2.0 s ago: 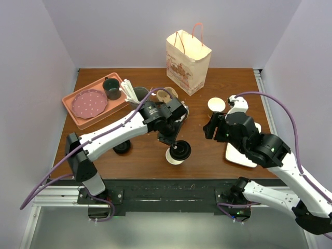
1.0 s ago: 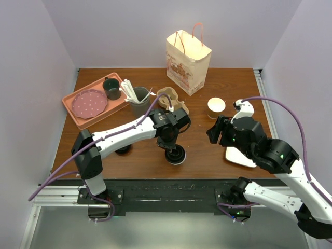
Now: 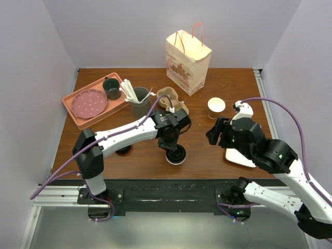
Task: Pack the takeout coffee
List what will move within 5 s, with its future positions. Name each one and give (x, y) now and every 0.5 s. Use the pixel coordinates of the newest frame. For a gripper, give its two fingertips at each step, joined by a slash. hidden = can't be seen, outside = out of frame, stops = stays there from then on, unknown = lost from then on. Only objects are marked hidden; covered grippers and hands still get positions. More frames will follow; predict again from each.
robot's left gripper: (168, 150)/(171, 151) (165, 146)/(171, 147) (163, 144)/(172, 145) (165, 150)/(171, 150) (167, 152)/(170, 153) (167, 153)/(170, 154) (167, 153)/(172, 153) (166, 154)/(172, 155) (167, 153)/(171, 154) stops
robot's right gripper: (206, 133)/(220, 134) (187, 145)/(199, 147) (179, 149)/(190, 150) (180, 155)/(189, 156) (179, 155)/(188, 156) (179, 154)/(188, 155) (179, 158)/(188, 158) (179, 155)/(185, 154) (176, 144)/(186, 142) (187, 150)/(193, 150) (188, 156)/(192, 156)

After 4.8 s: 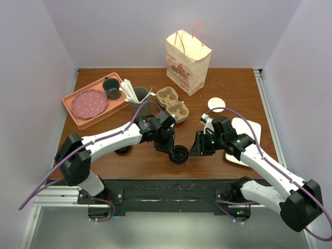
robot's right gripper: (189, 154)/(193, 154) (188, 158)/(190, 158) (187, 158)/(190, 158) (188, 158)/(188, 158) (188, 157)/(189, 157) (187, 140)/(190, 140) (190, 139)/(192, 140) (188, 146)/(190, 147) (189, 148)/(190, 148) (189, 147)/(189, 147) (188, 145)/(188, 145)

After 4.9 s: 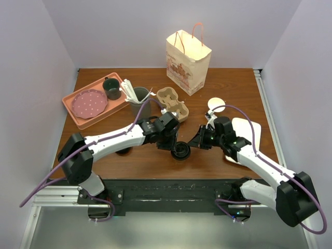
robot's left gripper: (169, 150)/(174, 151) (168, 151)/(177, 151) (167, 148)/(178, 148) (170, 145)/(182, 147) (172, 145)/(182, 147) (172, 146)/(181, 148) (170, 149)/(179, 150) (167, 149)/(178, 149) (170, 144)/(183, 141) (162, 145)/(171, 144) (163, 151)/(171, 150)
robot's right gripper: (188, 146)/(189, 146) (187, 140)/(188, 140) (189, 134)/(193, 134) (191, 149)/(197, 150) (192, 154)/(197, 155) (192, 155)/(194, 156) (196, 161)/(198, 162) (193, 140)/(197, 141) (191, 145)/(198, 148) (186, 138)/(190, 139) (182, 142)/(184, 142)

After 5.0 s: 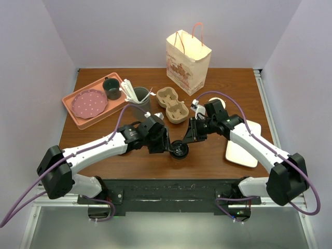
robot's left gripper: (163, 151)/(172, 150) (164, 151)/(173, 150) (160, 151)/(169, 150) (160, 150)/(169, 150) (162, 149)/(167, 149) (163, 147)/(169, 146) (165, 148)/(169, 148) (166, 149)/(169, 148) (164, 148)/(169, 148) (166, 142)/(172, 142) (166, 142)/(172, 142)
robot's right gripper: (182, 142)/(183, 142) (178, 149)/(178, 149) (176, 149)/(177, 149) (177, 149)/(177, 149) (176, 150)/(177, 150) (176, 150)/(177, 150) (176, 150)/(177, 150) (176, 150)/(177, 151) (176, 150)/(176, 150) (175, 150)/(176, 150) (174, 138)/(180, 138)

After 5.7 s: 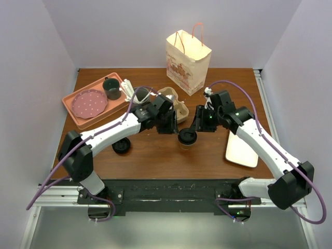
black coffee lid: (187, 136) (187, 136) (186, 138) (184, 142) (183, 140) (183, 140) (184, 141) (184, 141) (183, 141) (185, 142) (186, 143)
robot's left gripper: (172, 133)/(178, 132) (180, 125)/(185, 126) (178, 130)/(183, 131) (174, 137)/(179, 137) (171, 134)/(178, 135) (174, 134)/(180, 135) (175, 135)/(180, 136) (176, 135)/(181, 136) (175, 137)/(180, 137) (173, 143)/(178, 143) (175, 144)/(180, 144)
robot's right gripper: (190, 129)/(197, 130) (195, 141)/(200, 144) (196, 141)/(201, 144) (196, 136)/(201, 138) (195, 138)/(200, 140) (194, 142)/(198, 143) (193, 139)/(196, 141) (193, 140)/(194, 141) (193, 142)/(193, 142) (188, 136)/(189, 136) (193, 135)/(197, 137)

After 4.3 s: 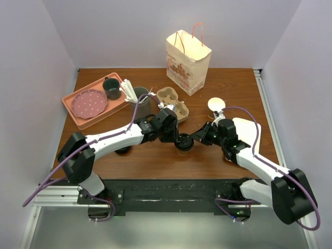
robot's right gripper: (191, 138)/(191, 138) (191, 135)/(194, 136) (196, 138)/(200, 140) (195, 142)/(198, 144) (195, 144)/(197, 145) (195, 145)/(195, 145) (194, 142)/(196, 143) (197, 143)/(199, 144) (195, 148)/(197, 150) stops

